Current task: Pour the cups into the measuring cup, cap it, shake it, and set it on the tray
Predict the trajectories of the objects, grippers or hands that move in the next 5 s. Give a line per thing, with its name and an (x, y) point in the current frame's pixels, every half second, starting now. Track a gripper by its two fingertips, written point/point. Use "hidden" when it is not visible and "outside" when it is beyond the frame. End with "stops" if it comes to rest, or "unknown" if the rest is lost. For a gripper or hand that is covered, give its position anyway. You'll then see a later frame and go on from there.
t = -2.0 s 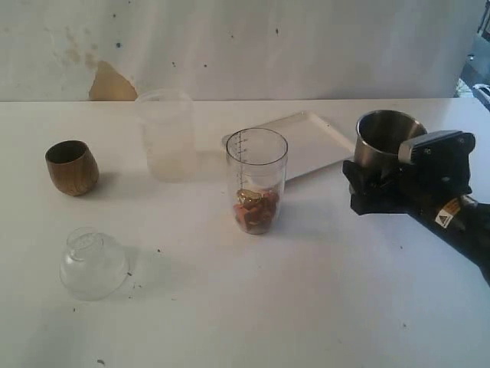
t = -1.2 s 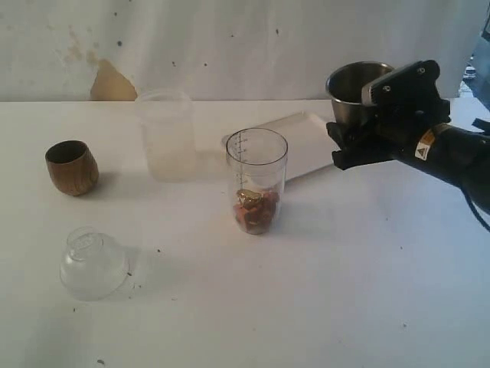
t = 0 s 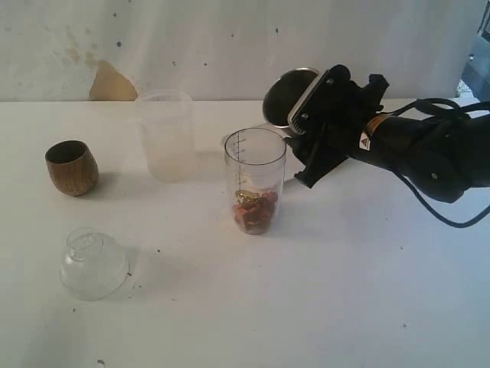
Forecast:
stainless steel cup: (312, 111) (308, 101) (306, 98) (304, 100) (302, 100) (301, 99) (300, 96) (300, 95) (301, 94) (306, 92) (321, 89)
robot's right gripper: (289, 139)/(318, 101) (290, 127)/(316, 84) (292, 120)/(312, 75) (290, 128)/(308, 83) (288, 119)/(305, 72) (288, 117)/(303, 69) (288, 115)/(302, 67) (288, 113)/(301, 65) (288, 113)/(301, 65) (289, 111)/(314, 68) (285, 110)/(323, 83)

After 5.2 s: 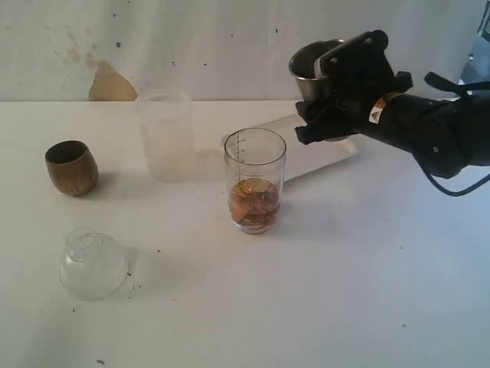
stainless steel cup: (328, 88) (397, 112) (397, 140) (391, 171) (389, 179) stops
robot's right gripper: (299, 108)/(340, 86) (360, 120)/(404, 112) (356, 148)/(397, 140) (353, 179)/(393, 172) (352, 184)/(392, 177) (352, 184)/(392, 177) (348, 180)/(396, 172) (349, 179)/(396, 173) (354, 181)/(405, 172) (370, 188)/(425, 179) (386, 197)/(448, 186)

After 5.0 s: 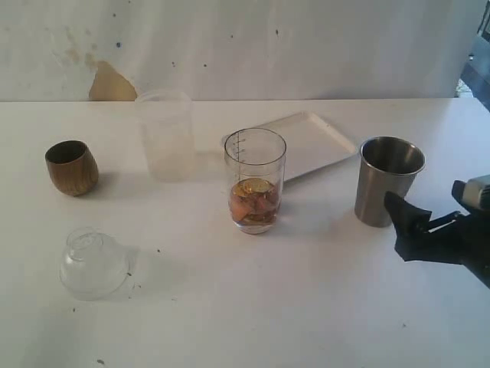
robot's right gripper: (386, 197)/(448, 186) (427, 127)/outside outside outside outside outside outside outside outside outside outside

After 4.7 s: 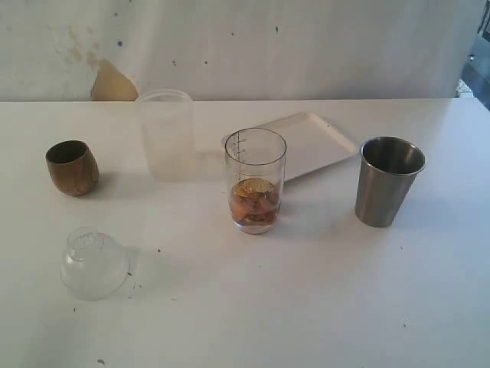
clear dome lid: (94, 265) (94, 265) (94, 265) (94, 265) (94, 265) (94, 265) (94, 265) (94, 265) (92, 260) (117, 189) (158, 115)
robot's left gripper: outside outside outside outside outside outside/(21, 238) (30, 222)/(85, 242) (70, 238)/(118, 261) (86, 238)/(112, 250) (99, 135)/(126, 146) (153, 81)/(176, 95)

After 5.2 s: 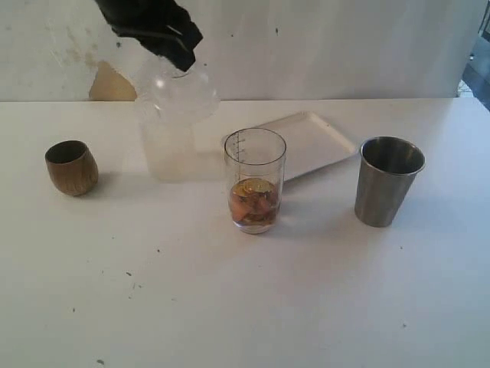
clear dome lid: (180, 92) (244, 107) (261, 120) (260, 119) (259, 118) (258, 117) (255, 116) stops
robot's left gripper: (182, 49)/(205, 65) (252, 63)/(271, 85) (270, 78)/(289, 97) (271, 74)/(291, 94) (269, 74)/(289, 94) (266, 73)/(285, 93) (265, 73)/(284, 93) stops
robot's right gripper: outside outside outside outside outside outside (482, 136)/(486, 135) (337, 178)/(393, 155) (277, 195)/(323, 166) (256, 191)/(297, 160) (243, 195)/(281, 162)

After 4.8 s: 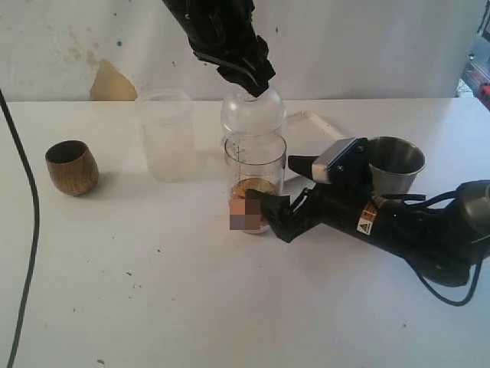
clear dome lid: (253, 116) (254, 114) (255, 113) (259, 112) (250, 104) (238, 125) (239, 134) (242, 138) (245, 141) stops
robot's left gripper: (262, 72)/(281, 93) (262, 72)/(281, 93) (260, 72)/(280, 92) (266, 76)/(290, 91) (249, 59)/(273, 76) (241, 90)/(265, 106) (237, 96)/(260, 113) (247, 98)/(270, 115) (248, 107)/(268, 125) (248, 103)/(268, 120) (250, 108)/(269, 125)
robot's right gripper: (248, 194)/(286, 163) (238, 192)/(274, 158) (229, 196)/(264, 165) (231, 196)/(263, 162) (231, 196)/(263, 161) (232, 196)/(264, 160) stops

